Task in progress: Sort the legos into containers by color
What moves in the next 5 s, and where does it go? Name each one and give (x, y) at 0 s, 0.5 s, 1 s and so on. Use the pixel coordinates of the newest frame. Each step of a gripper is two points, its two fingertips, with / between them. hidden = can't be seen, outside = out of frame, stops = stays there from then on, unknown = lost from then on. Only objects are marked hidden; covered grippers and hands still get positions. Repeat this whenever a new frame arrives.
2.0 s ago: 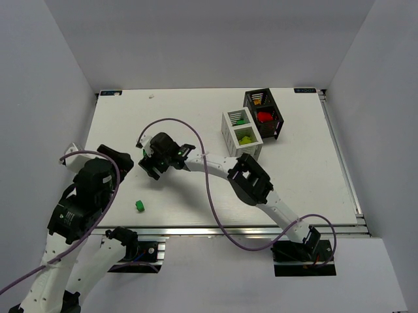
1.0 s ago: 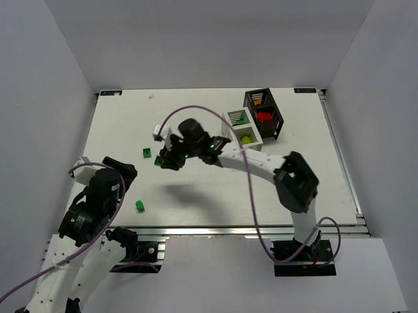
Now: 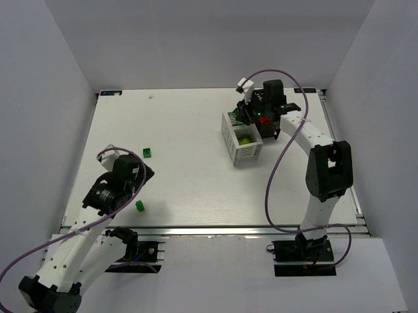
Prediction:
green lego brick: (236, 113) (237, 120) (238, 123) stops
green lego brick: (140, 206) (140, 206) (140, 206) (140, 206) (141, 204) (168, 178) (221, 132) (239, 117) (240, 122) stops
robot's left gripper: (135, 182)/(150, 169) (135, 186)/(150, 173) (134, 197)/(150, 184) (131, 208)/(146, 196) (135, 208)/(143, 202) (153, 186)/(157, 183) (220, 132)/(224, 131) (236, 115)/(241, 113) (232, 113)/(243, 111) (202, 116)/(220, 112) (154, 141)/(173, 132)
robot's right gripper: (236, 118)/(240, 113) (236, 118)/(243, 109) (239, 127)/(246, 111) (244, 141)/(251, 126) (255, 133)/(262, 118) (259, 131)/(265, 119) (263, 126)/(263, 126) (263, 130)/(263, 130) (263, 130)/(263, 130) (261, 139)/(266, 126) (259, 145)/(266, 129)

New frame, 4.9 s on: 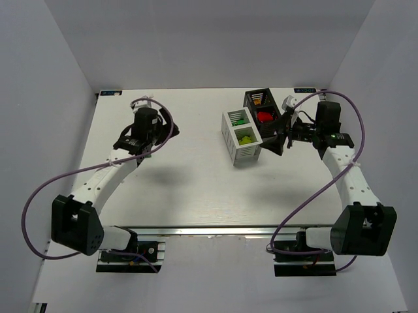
green lego brick: hidden hidden (147, 153) (147, 153) (150, 151) (186, 136) (226, 121) (238, 118) (240, 121) stops
robot's left gripper: (158, 136)/(177, 127) (139, 154)/(157, 145) (141, 153)/(156, 148) (139, 151)/(152, 148) (144, 151)/(151, 149) (185, 132)/(191, 130) (229, 112)/(234, 111) (235, 110)/(243, 108) (232, 109)/(243, 106) (194, 120)/(213, 117) (171, 136)/(191, 133)
robot's right gripper: (259, 143)/(266, 127) (261, 144)/(264, 136) (261, 144)/(263, 139) (261, 144)/(263, 138) (261, 142)/(263, 137) (262, 139)/(262, 139) (263, 137)/(263, 137) (263, 139)/(263, 139) (261, 145)/(268, 132) (272, 128)/(287, 120) (280, 123)/(298, 118)

